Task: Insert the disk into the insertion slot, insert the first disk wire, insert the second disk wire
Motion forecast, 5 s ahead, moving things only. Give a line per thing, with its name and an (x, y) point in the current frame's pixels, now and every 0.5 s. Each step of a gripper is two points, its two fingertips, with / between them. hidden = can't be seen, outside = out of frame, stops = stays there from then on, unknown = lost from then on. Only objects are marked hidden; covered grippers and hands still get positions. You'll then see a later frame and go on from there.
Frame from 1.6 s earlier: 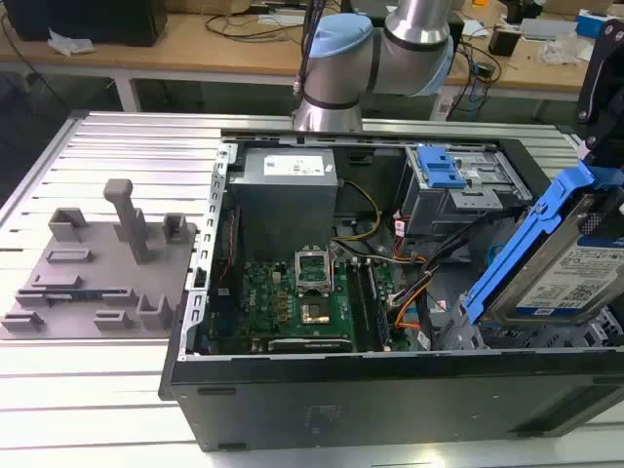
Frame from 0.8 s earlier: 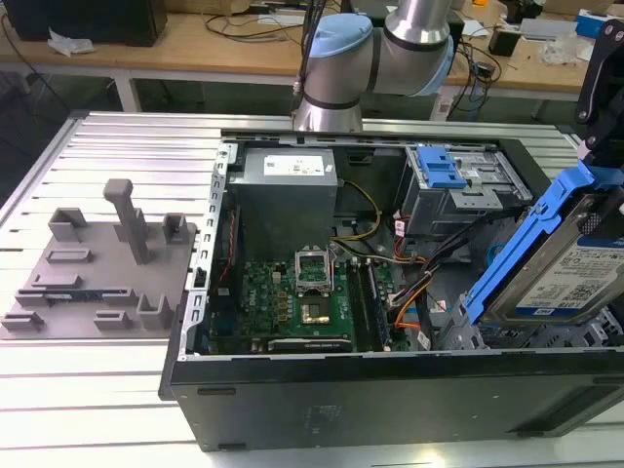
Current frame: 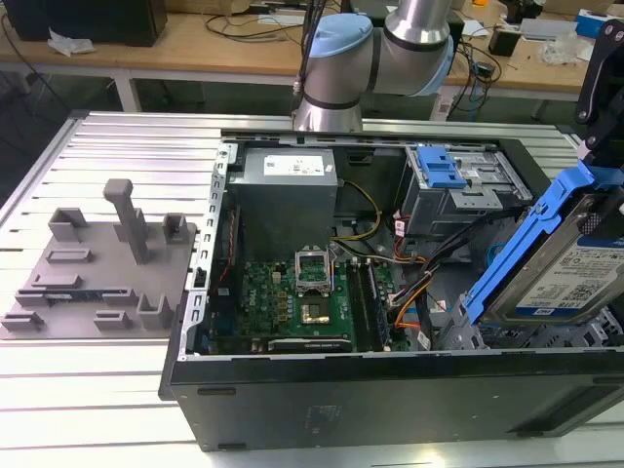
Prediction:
hard disk in blue caddy: (567, 254) (572, 250) (576, 248) (581, 249) (581, 249) (581, 249) (581, 248) (581, 247) (580, 244) (576, 241) (571, 238)

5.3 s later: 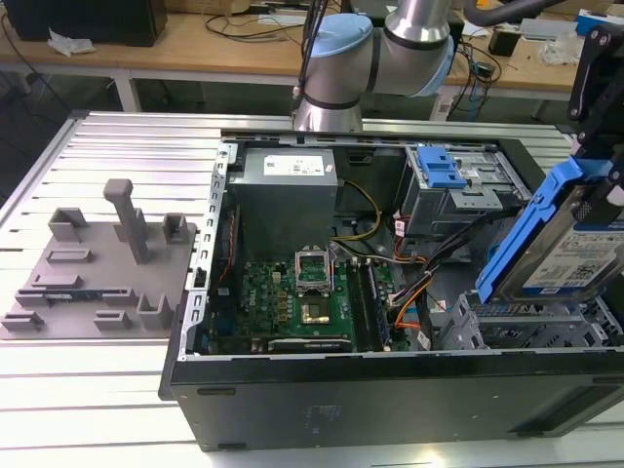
hard disk in blue caddy: (568, 237) (565, 237) (563, 240) (560, 243) (558, 247) (555, 251) (551, 257) (547, 263) (543, 268) (539, 274) (535, 280)
gripper: (573, 185)/(592, 211) (569, 186)/(587, 212) (566, 189)/(584, 215) (564, 193)/(581, 218) (562, 197)/(579, 222) (560, 200)/(577, 226) (556, 207)/(572, 232) (549, 217)/(565, 242) (543, 226)/(558, 251) (537, 235)/(551, 260) (532, 243)/(546, 268)

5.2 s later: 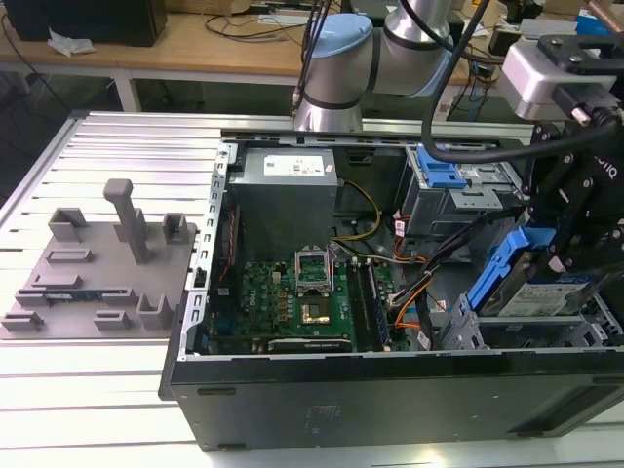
hard disk in blue caddy: (533, 282) (526, 293) (519, 305) (511, 317) (507, 324) stops
gripper: (530, 246)/(543, 271) (528, 243)/(545, 275) (528, 244)/(544, 276) (528, 244)/(544, 276) (527, 244)/(544, 276) (525, 240)/(542, 271) (523, 241)/(541, 270) (529, 252)/(550, 278) (533, 257)/(556, 282) (532, 260)/(553, 284) (523, 241)/(544, 258)

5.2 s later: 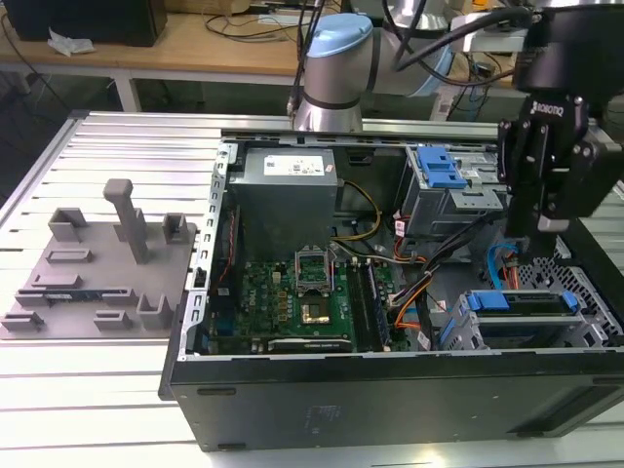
gripper: (518, 232)/(538, 248) (539, 224)/(560, 239) (557, 221)/(579, 235) (555, 217)/(576, 229) (550, 221)/(569, 233) (540, 217)/(557, 228) (534, 220)/(551, 231) (531, 223)/(548, 235) (528, 229)/(545, 241) stops

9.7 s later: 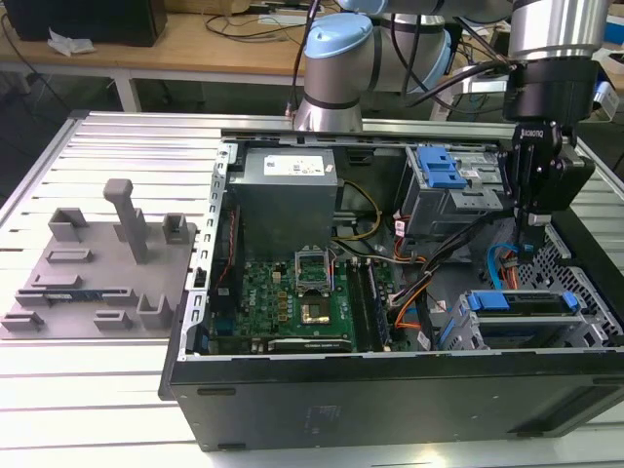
gripper: (530, 241)/(534, 243) (530, 241)/(534, 243) (535, 241)/(539, 243) (535, 242)/(538, 244) (536, 248)/(539, 250) (536, 253)/(539, 256) (534, 254)/(537, 257) (533, 253)/(535, 256) (533, 254)/(536, 257) (538, 254)/(542, 258) (538, 256)/(541, 260)

